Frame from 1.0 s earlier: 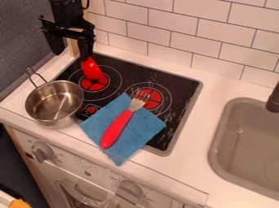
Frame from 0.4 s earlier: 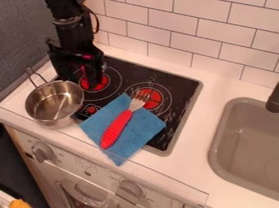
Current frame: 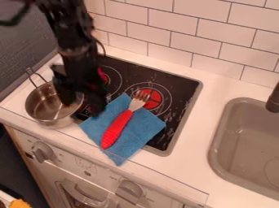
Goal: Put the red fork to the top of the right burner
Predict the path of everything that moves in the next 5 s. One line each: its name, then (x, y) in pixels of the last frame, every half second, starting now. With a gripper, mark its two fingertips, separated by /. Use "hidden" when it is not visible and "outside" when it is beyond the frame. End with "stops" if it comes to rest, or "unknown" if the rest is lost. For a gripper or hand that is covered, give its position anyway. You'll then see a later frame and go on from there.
red-handled fork: (123, 121) (123, 121) (123, 121) (123, 120) (123, 120) (123, 119) (121, 117) (121, 116) (137, 101) (158, 83) (171, 81)
blue cloth: (123, 128) (123, 128) (123, 128) (122, 128) (122, 127) (122, 126) (120, 123) stops
black robot gripper: (68, 104)/(95, 114) (92, 124)/(117, 144) (99, 129)/(123, 150) (98, 128)/(122, 147) (98, 126)/(120, 144) (97, 125)/(119, 141) (100, 125)/(116, 136) (101, 125)/(114, 133) (119, 110)/(132, 117) (141, 91)/(154, 97) (155, 88)/(173, 94)

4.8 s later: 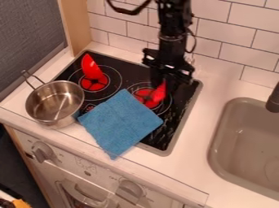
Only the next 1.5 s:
black robot gripper: (156, 88)/(170, 93) (154, 87)/(177, 97) (148, 74)/(173, 86) (144, 68)/(170, 80)

